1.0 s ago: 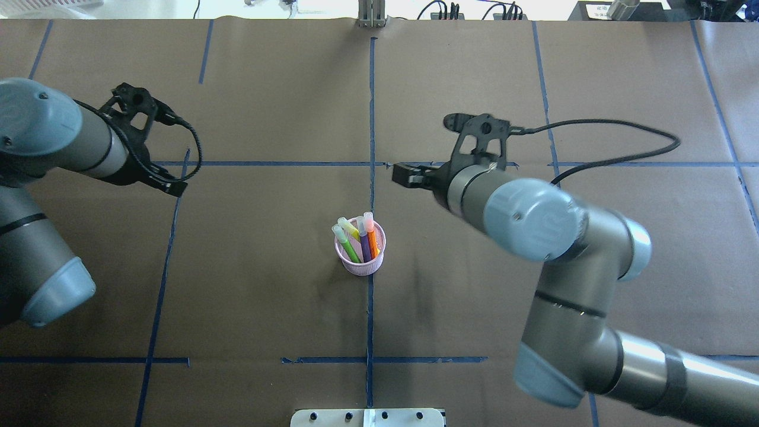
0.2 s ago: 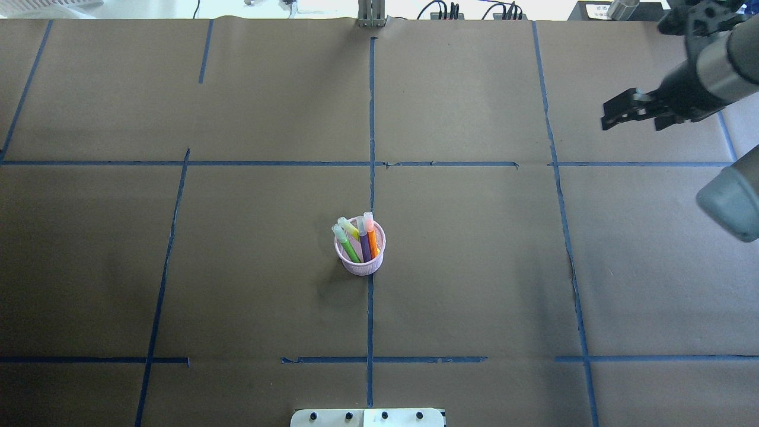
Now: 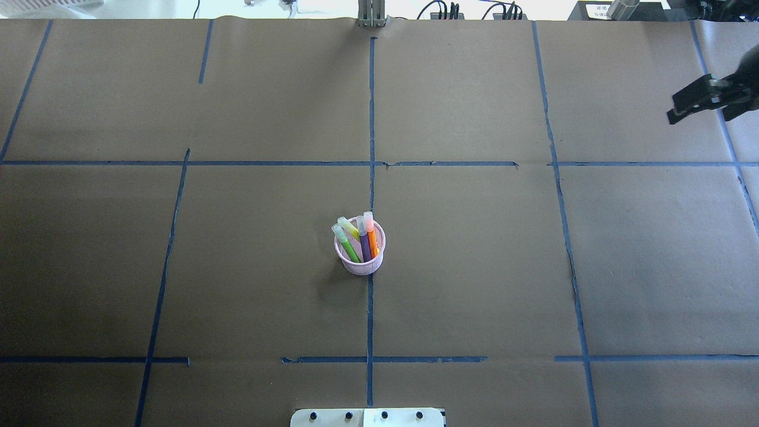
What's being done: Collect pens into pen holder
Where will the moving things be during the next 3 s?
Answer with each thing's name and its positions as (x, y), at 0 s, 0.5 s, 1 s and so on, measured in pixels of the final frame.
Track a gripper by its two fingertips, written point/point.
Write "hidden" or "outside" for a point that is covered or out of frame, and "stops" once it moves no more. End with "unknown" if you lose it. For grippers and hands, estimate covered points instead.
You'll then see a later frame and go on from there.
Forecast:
robot's right gripper: (670, 122)/(721, 119) outside outside outside outside stops

